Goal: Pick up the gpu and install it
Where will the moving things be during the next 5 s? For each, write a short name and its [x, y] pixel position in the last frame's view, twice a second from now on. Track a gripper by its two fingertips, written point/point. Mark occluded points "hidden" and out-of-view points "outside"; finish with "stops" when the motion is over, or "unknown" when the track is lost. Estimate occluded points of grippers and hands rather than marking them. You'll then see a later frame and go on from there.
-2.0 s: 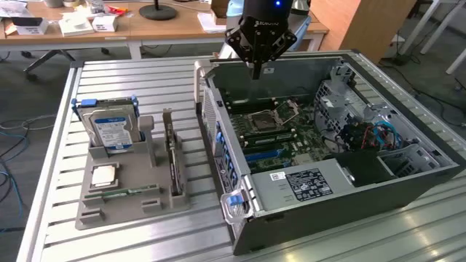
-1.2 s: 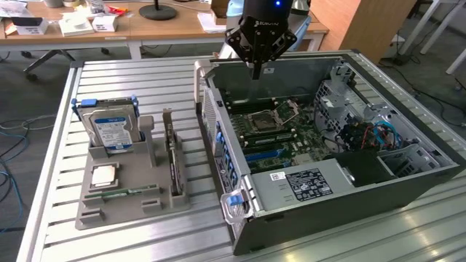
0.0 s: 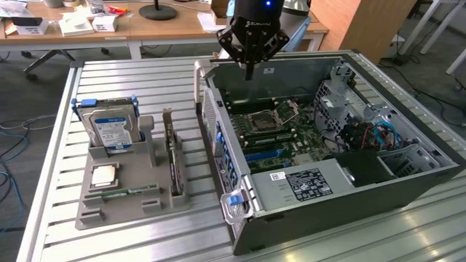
gripper: [247, 77]/[246, 77] [238, 78]/[238, 78] [230, 79]/[229, 79] [221, 80]/[221, 80] [212, 81]/[212, 81] [209, 81]/[208, 81] [208, 81]/[208, 81] [208, 81]/[207, 81] [206, 82]/[206, 82] [205, 82]/[205, 82] [201, 82]/[201, 82]

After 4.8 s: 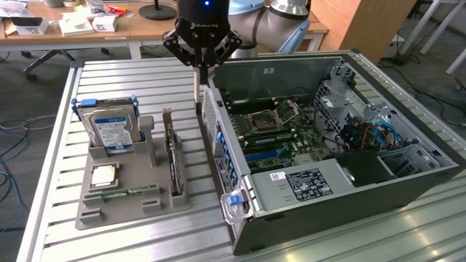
gripper: [203, 82]/[203, 82] [198, 82]/[197, 82] [192, 83]/[191, 83] [186, 84]/[185, 84] [183, 84]/[182, 84] [183, 84]/[182, 84] [181, 84]/[181, 84] [179, 84]/[178, 84] [175, 85]/[175, 85] stops

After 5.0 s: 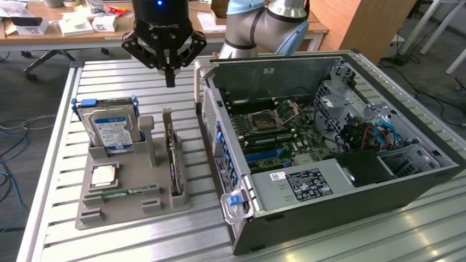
gripper: [172, 85]/[171, 85] [172, 86]/[171, 86] [172, 87]/[172, 87] [172, 89]/[172, 89] [173, 90]/[172, 90] [173, 90]/[172, 90] [173, 90]/[172, 91] [173, 92]/[172, 92] [173, 94]/[173, 94] [173, 96]/[173, 96] [173, 99]/[173, 99]

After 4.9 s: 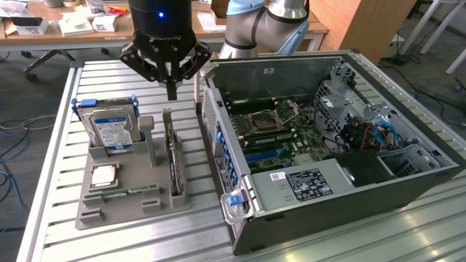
gripper: [173, 98]/[173, 98] [173, 100]/[173, 100] [171, 100]/[170, 100] [168, 101]/[168, 101] [168, 101]/[168, 101] [168, 101]/[168, 101] [171, 101]/[165, 101] [178, 100]/[159, 101] stops

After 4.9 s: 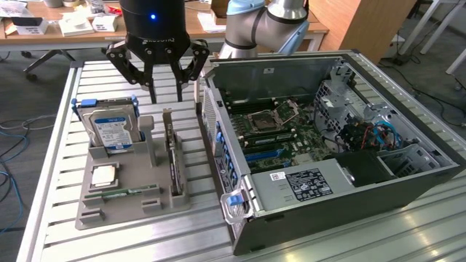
gripper: [179, 99]/[156, 101] [180, 99]/[157, 101] [180, 103]/[157, 105] [180, 106]/[158, 108] [180, 107]/[158, 109] stops

